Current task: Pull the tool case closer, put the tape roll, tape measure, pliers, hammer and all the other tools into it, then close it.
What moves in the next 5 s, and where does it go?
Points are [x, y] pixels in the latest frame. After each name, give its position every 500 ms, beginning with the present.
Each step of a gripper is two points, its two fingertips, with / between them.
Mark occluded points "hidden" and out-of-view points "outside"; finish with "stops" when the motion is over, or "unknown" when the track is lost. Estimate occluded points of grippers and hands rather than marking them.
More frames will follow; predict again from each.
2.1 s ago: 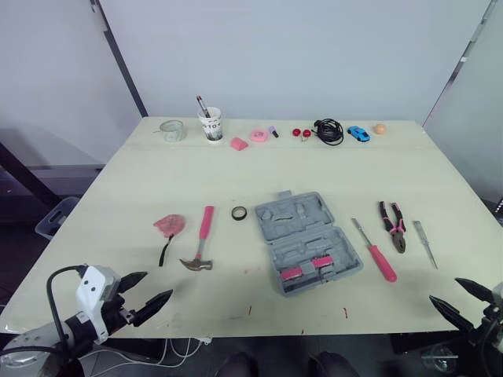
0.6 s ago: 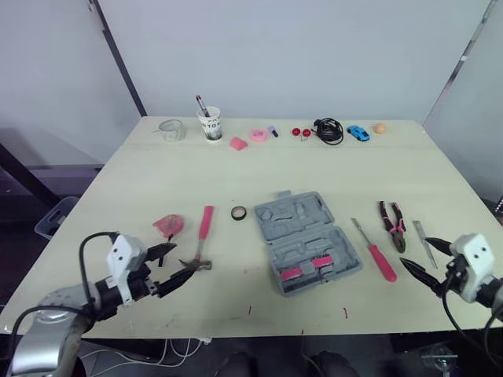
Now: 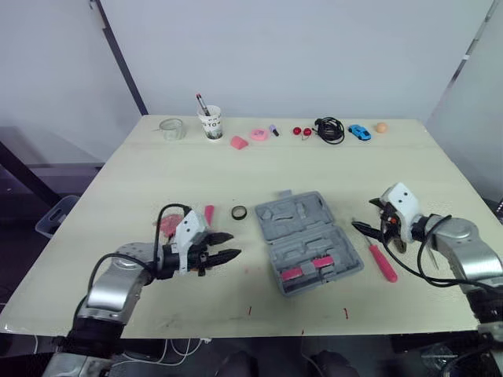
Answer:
gray tool case: [306, 243] [306, 243] [304, 243] [303, 244] [303, 246] [303, 249] [297, 264] [295, 277] [295, 286] [297, 291] [299, 294]
left gripper: [234, 236]/[241, 251] [250, 248]/[251, 251] [254, 252]/[254, 253] [259, 252]/[259, 254] [263, 250]/[263, 251] [266, 246]/[266, 248] [260, 257]/[260, 259] [256, 268]/[256, 270] [256, 275]/[256, 277] [257, 279]/[257, 281] [259, 282]/[259, 284]
right gripper: [369, 201]/[351, 223] [344, 218]/[342, 222] [336, 222]/[335, 224] [332, 225]/[331, 226] [332, 229]/[331, 231] [332, 236]/[332, 238] [330, 254]/[330, 256] [329, 268]/[329, 269] [331, 276]/[331, 277] [333, 282]/[333, 284] [335, 284]/[335, 286]

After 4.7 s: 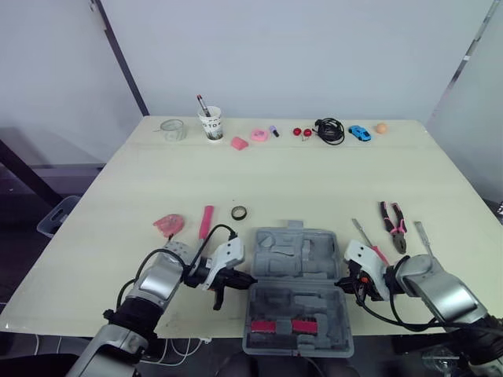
left gripper: [258, 280]/[258, 282] [259, 284]/[259, 285] [258, 286]/[258, 287] [257, 288]/[257, 290] [257, 289]/[257, 291] [254, 290]/[254, 291] [250, 290]/[250, 292] [245, 291]/[245, 293] [200, 278]/[209, 284] [145, 278]/[167, 287] [130, 263]/[157, 273]
right gripper: [334, 284]/[334, 285] [336, 285]/[336, 287] [335, 286]/[335, 288] [334, 288]/[334, 289] [334, 288]/[334, 290] [340, 285]/[340, 287] [351, 281]/[351, 283] [362, 276]/[362, 279] [406, 268]/[398, 275] [453, 279]/[431, 293] [444, 258]/[419, 278]

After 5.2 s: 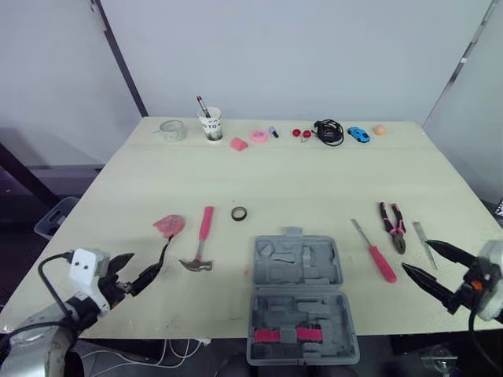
left gripper: [134, 253]/[161, 263] [145, 248]/[171, 254] [155, 242]/[180, 245] [165, 237]/[190, 236] [202, 224]/[222, 232] [232, 213]/[236, 232] [245, 208]/[237, 232] [248, 209]/[239, 229] [247, 208]/[241, 218] [252, 212]/[245, 223] [266, 223]/[259, 233]
right gripper: [425, 241]/[402, 263] [401, 236]/[383, 263] [378, 230]/[364, 262] [354, 225]/[346, 262] [360, 222]/[349, 258] [363, 221]/[351, 256] [364, 220]/[353, 254] [365, 218]/[354, 252] [364, 217]/[352, 251] [364, 218]/[352, 253] [365, 222]/[354, 256]

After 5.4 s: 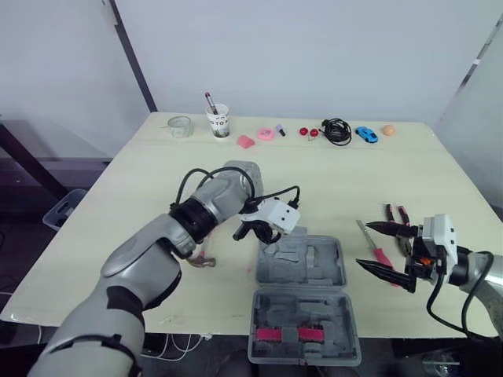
black tape roll: [272, 236] [271, 241] [269, 245] stops
left gripper: [277, 232]/[270, 242] [275, 236]/[268, 247] [274, 240]/[266, 251] [277, 237]/[261, 256] [279, 230]/[261, 256] [282, 229]/[271, 258] [278, 229]/[277, 243] [276, 231]/[277, 240] [277, 234]/[277, 244] [279, 240]/[279, 249] [268, 210]/[270, 219]

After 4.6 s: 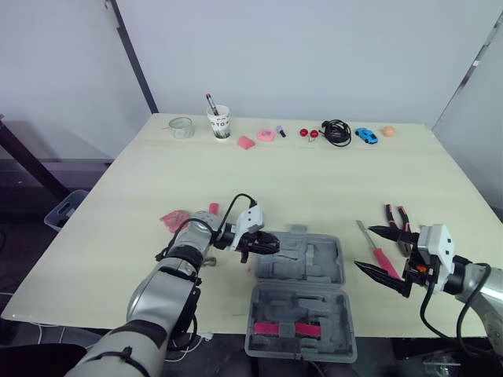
pink tape measure: [170, 225] hidden [170, 225] [170, 225] [170, 225] [170, 225] [171, 225] [174, 222] [170, 238] [164, 262] [159, 277]
left gripper: [279, 241]/[279, 251] [266, 203]/[268, 211] [205, 225]/[216, 240] [152, 272]/[176, 287] [141, 273]/[168, 284] [153, 254]/[180, 259] [164, 237]/[187, 237] [173, 234]/[179, 234] [169, 253]/[172, 253] [155, 280]/[158, 280] [152, 297]/[156, 298]
right gripper: [368, 228]/[354, 262] [372, 229]/[357, 258] [403, 238]/[383, 262] [446, 273]/[418, 291] [437, 273]/[412, 295] [395, 246]/[378, 278] [361, 223]/[350, 263] [358, 218]/[346, 257] [355, 219]/[344, 257] [352, 221]/[342, 260] [351, 236]/[345, 280]

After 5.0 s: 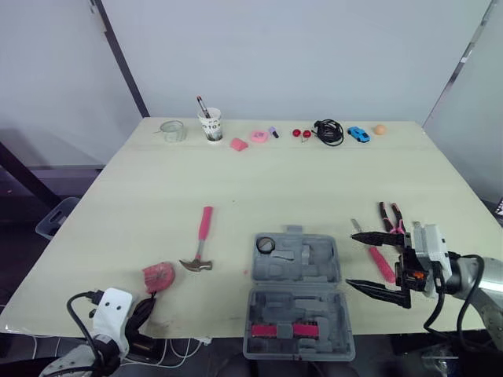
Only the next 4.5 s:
pink tape measure: [159, 277] [159, 282] [159, 281] [159, 281] [159, 281] [163, 276] [191, 259] [249, 238] [289, 225] [302, 224]
left gripper: [152, 297]/[156, 298] [155, 302]/[158, 304] [141, 289]/[165, 314] [156, 273]/[170, 299] [164, 267]/[173, 292] [168, 262]/[175, 287] [198, 245]/[202, 273] [258, 224]/[257, 254] [298, 211]/[294, 243] [309, 207]/[305, 243]
right gripper: [351, 236]/[345, 280] [347, 251]/[348, 298] [349, 254]/[349, 302] [348, 252]/[346, 297] [348, 249]/[345, 294] [348, 242]/[343, 285] [342, 234]/[333, 268] [328, 233]/[314, 251] [317, 230]/[304, 238] [313, 225]/[306, 230]

